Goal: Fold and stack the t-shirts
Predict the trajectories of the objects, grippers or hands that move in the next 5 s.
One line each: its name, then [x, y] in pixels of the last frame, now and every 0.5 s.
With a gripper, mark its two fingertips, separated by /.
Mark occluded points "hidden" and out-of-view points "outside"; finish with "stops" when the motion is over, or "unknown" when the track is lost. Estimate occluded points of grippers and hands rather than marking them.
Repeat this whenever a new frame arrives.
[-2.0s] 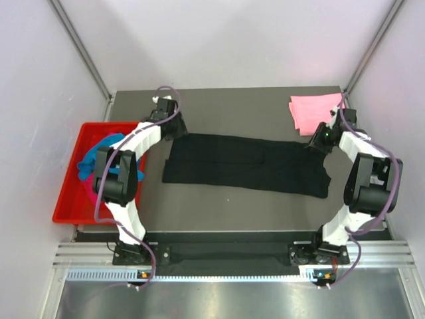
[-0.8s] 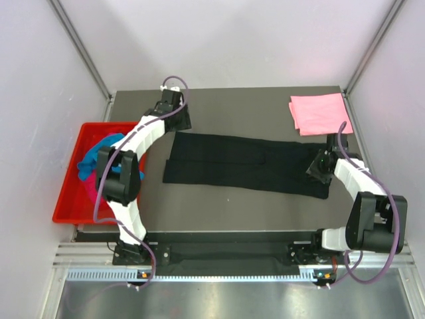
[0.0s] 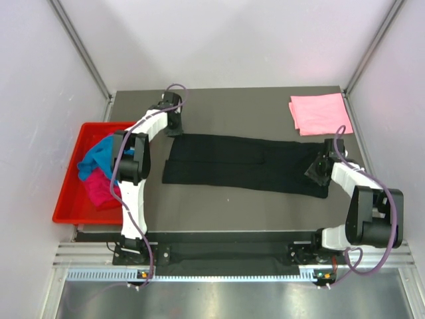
black t-shirt: [246, 163] [241, 164] [235, 165] stops
robot's left gripper: [175, 137]/[177, 137] [169, 142]/[169, 142] [150, 151]/[155, 151] [164, 128]/[172, 127] [172, 151]/[179, 149] [164, 158]/[171, 155] [161, 159]/[169, 157] [170, 156]/[179, 155] [159, 163]/[167, 161] [168, 153]/[173, 153] [184, 158]/[184, 158]
robot's right gripper: [307, 177]/[310, 179] [306, 169]/[312, 174] [296, 157]/[302, 161] [300, 157]/[305, 161] [308, 167]/[312, 171] [310, 170]/[315, 173] [307, 148]/[311, 154] [288, 150]/[292, 158] [283, 151]/[288, 159] stops

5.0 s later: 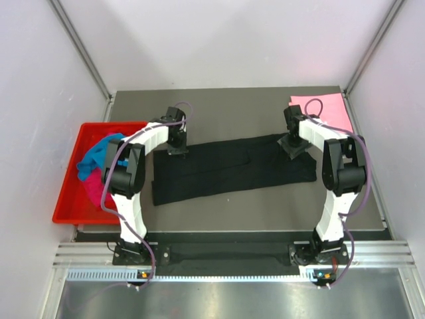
black t-shirt: [234, 167] [232, 166] [225, 167] [218, 161] [220, 152] [227, 146] [228, 146] [227, 146] [226, 146] [216, 150] [212, 154]
robot's left gripper: [183, 158]/[183, 158] [174, 164]/[174, 164] [165, 172]/[165, 172] [164, 175]/[165, 175] [163, 166]/[166, 165] [161, 169]/[164, 169] [176, 146]/[181, 146] [166, 157]/[171, 157] [159, 161]/[164, 160] [150, 172]/[154, 172] [148, 161]/[154, 160]
robot's right gripper: [282, 152]/[287, 158] [277, 149]/[283, 156] [268, 144]/[274, 151] [256, 127]/[262, 133] [261, 111]/[266, 117] [272, 108]/[275, 111] [264, 108]/[274, 118] [248, 141]/[261, 150] [250, 140]/[262, 149] [257, 130]/[270, 139] [260, 128]/[271, 137]

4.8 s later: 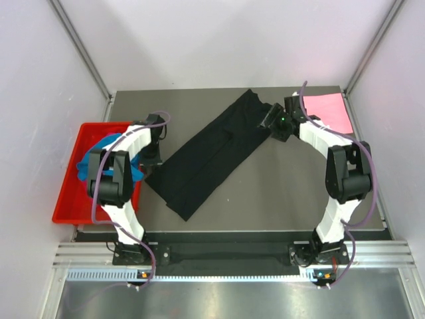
black t-shirt: [212, 154] [212, 154] [213, 154] [214, 153] [224, 148] stops
robot's left gripper: [146, 173]/[151, 173] [174, 162]/[179, 161] [207, 180]/[211, 181] [206, 185]/[210, 185] [211, 176]/[217, 175] [164, 174]/[171, 172] [161, 177]/[167, 176] [163, 179]/[163, 179] stops
robot's right gripper: [260, 126]/[272, 135] [271, 123]/[280, 134] [279, 115]/[286, 124] [286, 118]/[286, 118] [286, 109]/[286, 109] [283, 106]/[291, 113] [259, 127]/[269, 134] [223, 186]/[234, 193] [207, 204]/[217, 209] [208, 208]/[214, 212] [212, 212]/[212, 212]

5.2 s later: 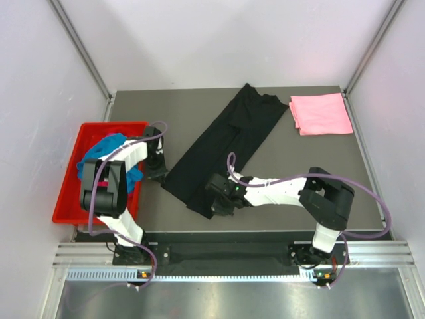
black t-shirt: [225, 149] [230, 154] [234, 158] [235, 159] [235, 159] [235, 159] [235, 159] [235, 159] [236, 159] [238, 151] [241, 139]
robot's left gripper: [163, 183]/[163, 183] [171, 197]/[178, 194] [188, 200]/[196, 198] [187, 203]/[197, 201] [187, 208]/[195, 206] [189, 211]/[193, 210] [192, 211]/[192, 211] [193, 211]/[193, 211] [198, 209]/[198, 209] [205, 184]/[205, 184] [212, 149]/[212, 149]
robot's right gripper: [214, 212]/[214, 212] [239, 219]/[239, 219] [252, 222]/[252, 222] [250, 221]/[261, 221] [251, 227]/[261, 230] [253, 231]/[260, 233] [252, 230]/[257, 231] [253, 229]/[253, 229] [254, 225]/[254, 225] [260, 203]/[260, 203] [265, 170]/[265, 170]

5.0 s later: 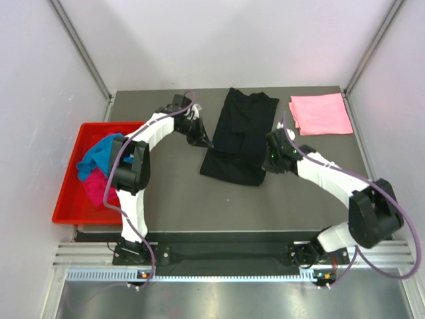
black t-shirt: [241, 138] [242, 135] [242, 133] [242, 131] [242, 131] [242, 131] [242, 131] [242, 137] [238, 153] [235, 166] [235, 166]
robot's left gripper: [212, 146]/[212, 146] [215, 134]/[215, 134] [218, 124]/[218, 124] [216, 125]/[217, 124] [193, 129]/[197, 126] [197, 156]/[201, 154] [202, 157]/[207, 155] [206, 159]/[206, 159] [204, 194]/[204, 194] [198, 192]/[204, 190] [210, 174]/[212, 173]
robot's right gripper: [265, 168]/[265, 168] [266, 149]/[266, 149] [268, 143]/[268, 143] [264, 142]/[267, 143] [263, 144]/[274, 148] [256, 165]/[264, 167] [254, 164]/[261, 166] [258, 169]/[258, 169] [269, 195]/[269, 195] [268, 198]/[275, 199] [264, 172]/[269, 173]

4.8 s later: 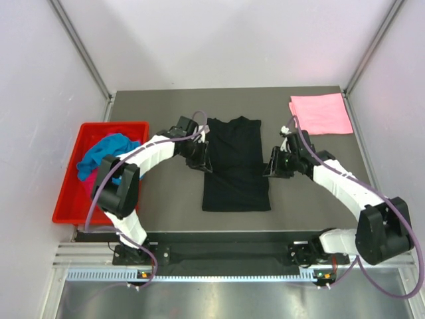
robot's left gripper: [208, 171]/[211, 171] [200, 157]/[203, 156] [200, 160]/[204, 159] [205, 165]/[209, 166] [206, 165]/[211, 166] [209, 165]/[210, 165] [210, 166]/[210, 166] [205, 165]/[205, 165] [205, 162]/[206, 161] [198, 146]/[201, 146] [211, 185]/[214, 185]
robot's right gripper: [265, 174]/[270, 175] [262, 168]/[268, 169] [267, 162]/[273, 163] [265, 165]/[271, 166] [264, 164]/[268, 165] [264, 166]/[265, 166] [262, 162]/[262, 162] [261, 157]/[262, 157] [261, 158]/[263, 158] [267, 161]/[267, 161] [264, 207]/[264, 207]

